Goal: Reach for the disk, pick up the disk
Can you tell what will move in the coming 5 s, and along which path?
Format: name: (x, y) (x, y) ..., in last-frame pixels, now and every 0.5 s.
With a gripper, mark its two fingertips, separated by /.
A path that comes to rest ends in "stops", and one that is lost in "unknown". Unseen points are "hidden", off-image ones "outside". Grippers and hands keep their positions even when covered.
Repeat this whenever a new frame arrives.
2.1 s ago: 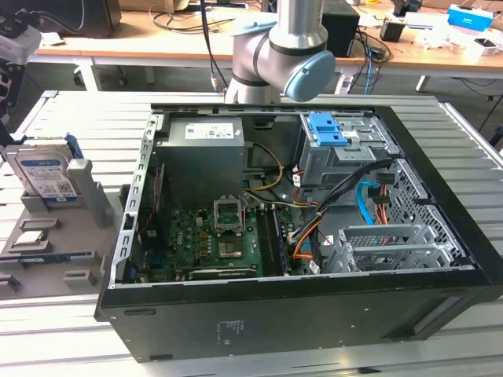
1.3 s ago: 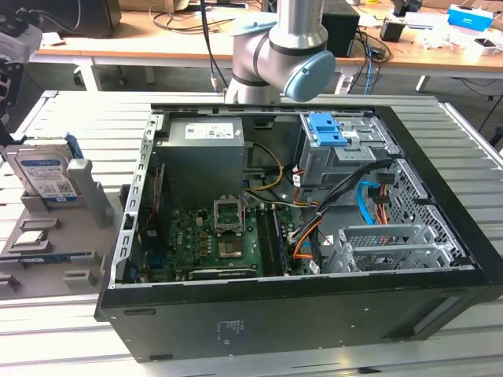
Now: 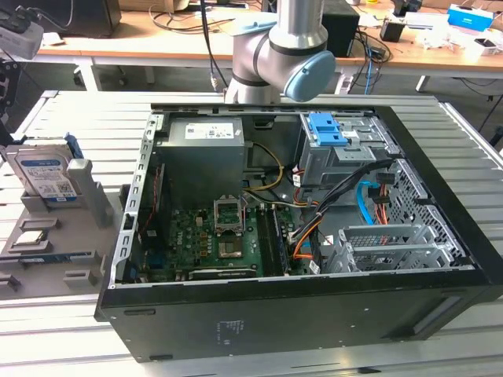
black robot gripper: (11, 146)/(0, 154) (11, 146)/(0, 154) (10, 145)/(0, 154) (10, 144)/(0, 154) (9, 144)/(0, 154) (9, 143)/(0, 154) (9, 142)/(0, 154) (9, 140)/(0, 154) (9, 138)/(0, 154) (10, 136)/(0, 154) (12, 133)/(0, 152)

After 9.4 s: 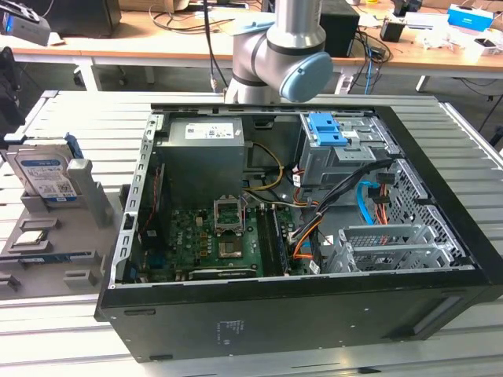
black robot gripper: (17, 131)/(2, 153) (21, 135)/(5, 156) (24, 139)/(9, 159) (27, 142)/(13, 162) (30, 146)/(17, 165) (31, 149)/(20, 166) (31, 151)/(21, 167) stops

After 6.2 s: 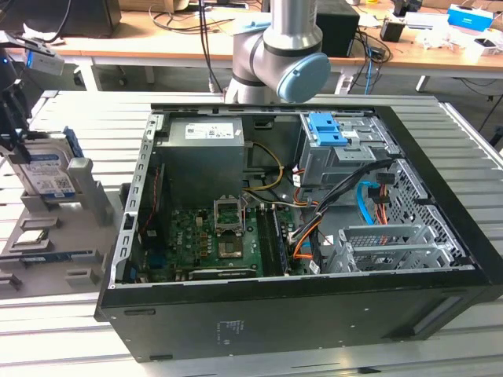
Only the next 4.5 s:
hard disk in blue caddy: (46, 167) (44, 163) (43, 160) (42, 157) (41, 154) (40, 151) (39, 148) (37, 142) (35, 136) (34, 133)
black robot gripper: (28, 151)/(22, 163) (26, 148)/(20, 160) (24, 144)/(18, 157) (22, 140)/(16, 153) (20, 137)/(14, 149) (18, 133)/(12, 145) (16, 129)/(10, 142) (13, 123)/(7, 136) (10, 117)/(4, 130) (9, 114)/(2, 126)

